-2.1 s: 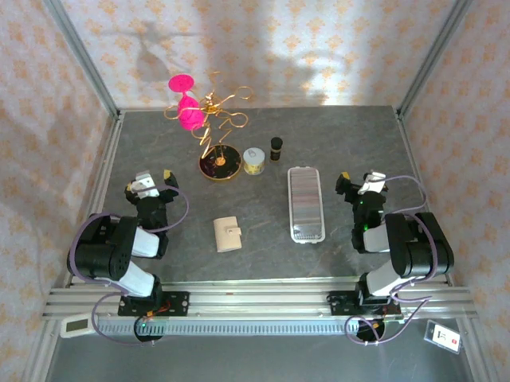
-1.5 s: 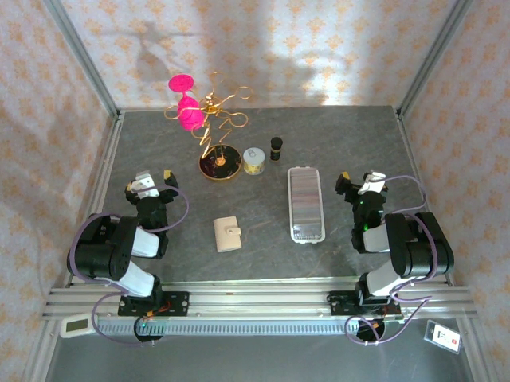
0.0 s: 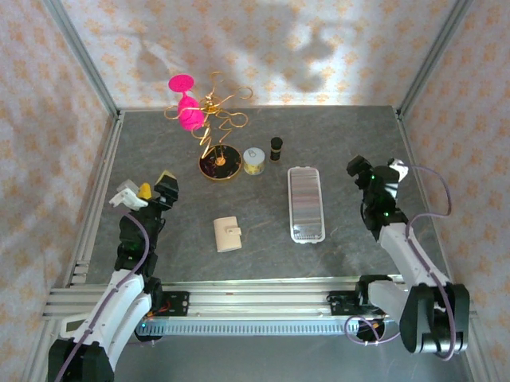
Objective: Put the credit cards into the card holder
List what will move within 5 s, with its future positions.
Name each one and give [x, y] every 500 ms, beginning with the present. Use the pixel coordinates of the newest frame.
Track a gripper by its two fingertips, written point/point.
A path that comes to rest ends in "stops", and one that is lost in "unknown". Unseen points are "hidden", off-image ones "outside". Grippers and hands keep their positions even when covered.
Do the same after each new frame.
beige card holder: [228, 234] [228, 234] [228, 234] [228, 234] [228, 234] [228, 234] [228, 234] [228, 233] [230, 231] [229, 222] [237, 209]
robot's left gripper: [147, 183]/[166, 172] [177, 204]/[189, 193] [204, 223]/[214, 216] [208, 229]/[219, 222] [210, 233]/[220, 227] [210, 233]/[220, 228] [212, 234]/[221, 230] [215, 236]/[222, 233] [223, 231]/[224, 230] [222, 222]/[223, 222] [230, 210]/[230, 210]
robot's right gripper: [360, 160]/[379, 179] [349, 161]/[367, 176] [250, 199]/[262, 199] [240, 217]/[240, 217] [237, 218]/[237, 218] [234, 219]/[234, 219] [236, 222]/[236, 222] [239, 225]/[239, 225] [240, 224]/[240, 224] [240, 213]/[245, 213] [239, 206]/[249, 206]

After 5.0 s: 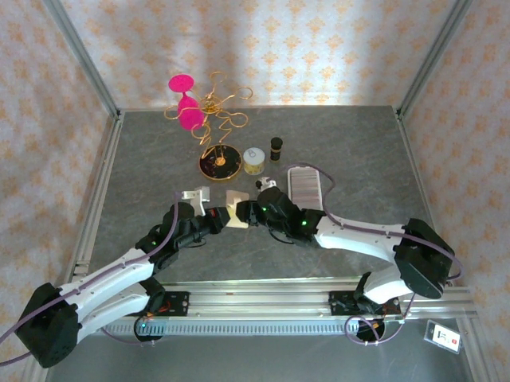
beige card holder: [237, 209] [237, 211] [235, 213] [237, 213] [241, 221] [245, 229] [244, 229] [242, 228] stops
robot's left gripper: [230, 210]/[231, 210] [231, 212]/[231, 212] [231, 214]/[231, 213] [230, 213]/[230, 213] [232, 220]/[232, 220] [228, 226]/[235, 223] [220, 224]/[235, 219] [222, 220]/[242, 214] [223, 221]/[241, 215] [227, 220]/[243, 216] [225, 216]/[234, 214]
robot's right gripper: [239, 206]/[249, 206] [238, 210]/[248, 210] [242, 209]/[244, 209] [252, 210]/[252, 210] [259, 218]/[259, 218] [260, 221]/[260, 221] [258, 218]/[258, 218] [256, 216]/[256, 216] [255, 217]/[255, 217] [256, 217]/[256, 217] [261, 217]/[261, 217]

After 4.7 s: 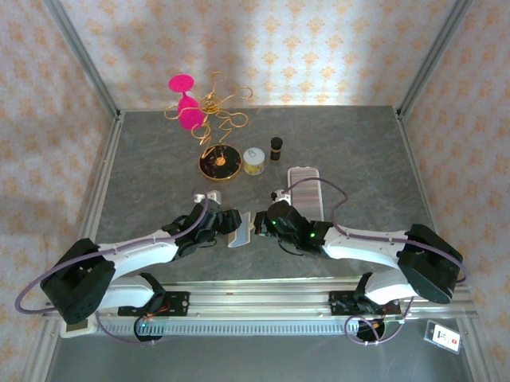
beige card holder: [239, 229] [240, 229] [239, 231] [238, 233] [239, 234] [241, 235] [242, 236] [242, 236] [243, 236] stops
robot's left gripper: [227, 219]/[238, 215] [222, 217]/[231, 215] [215, 223]/[222, 221] [212, 231]/[218, 229] [214, 230]/[220, 228] [218, 231]/[223, 230] [218, 231]/[223, 230] [219, 231]/[224, 230] [219, 231]/[224, 230] stops
robot's right gripper: [257, 217]/[257, 217] [264, 217]/[264, 217] [272, 218]/[272, 218] [275, 222]/[275, 222] [272, 220]/[281, 222] [253, 225]/[259, 225] [250, 233]/[258, 233] [250, 234]/[259, 234] [250, 235]/[259, 235] [244, 233]/[254, 233] [241, 231]/[250, 232]

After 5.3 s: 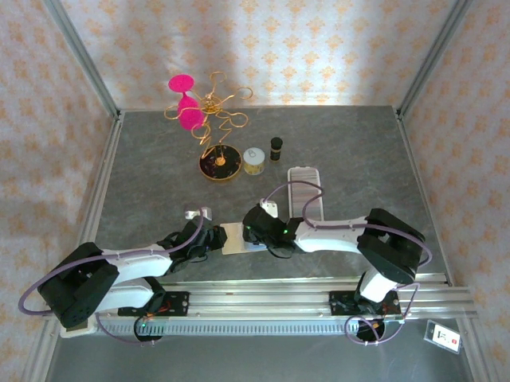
robot's right gripper: [248, 230]/[260, 231] [249, 233]/[262, 233] [242, 233]/[256, 234] [236, 233]/[249, 234] [233, 234]/[245, 235] [230, 232]/[241, 235] [228, 231]/[239, 233] [237, 232]/[249, 234] [251, 235]/[264, 236] [247, 235]/[261, 236] [237, 236]/[251, 237]

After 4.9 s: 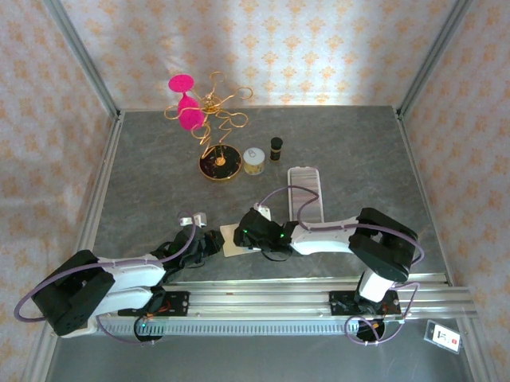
robot's left gripper: [222, 236]/[223, 236] [222, 236]/[224, 235] [222, 236]/[223, 235] [218, 235]/[224, 233] [206, 235]/[211, 232] [189, 232]/[194, 229] [185, 230]/[192, 224] [196, 227]/[207, 221] [206, 225]/[219, 219] [230, 221]/[233, 220] [235, 234]/[236, 233]
robot's right gripper: [238, 236]/[253, 237] [230, 237]/[243, 239] [226, 236]/[238, 238] [223, 234]/[236, 236] [223, 235]/[235, 237] [210, 229]/[222, 231] [191, 213]/[204, 214] [225, 185]/[241, 184] [254, 203]/[278, 178] [292, 226]/[298, 200] [313, 230]/[314, 206]

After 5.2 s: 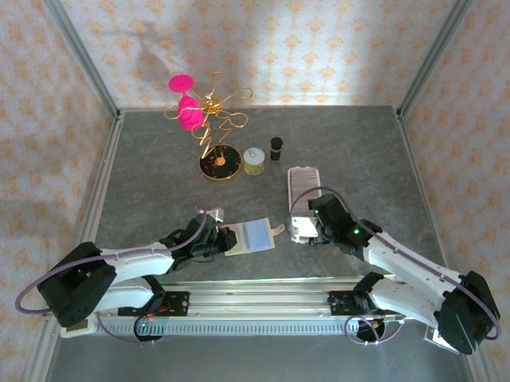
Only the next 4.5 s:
robot's left gripper: [237, 237]/[237, 237] [234, 235]/[234, 235] [233, 231]/[234, 231] [232, 227]/[233, 227] [231, 229]/[232, 229] [231, 230]/[232, 230] [223, 229]/[232, 227] [220, 226]/[232, 223] [219, 228]/[230, 226] [219, 230]/[230, 228]
robot's right gripper: [311, 231]/[310, 207] [307, 232]/[305, 209] [306, 230]/[304, 212] [306, 226]/[304, 218] [307, 222]/[307, 221] [308, 223]/[308, 223] [308, 219]/[308, 219] [310, 220]/[310, 220] [310, 225]/[310, 225] [307, 226]/[307, 226]

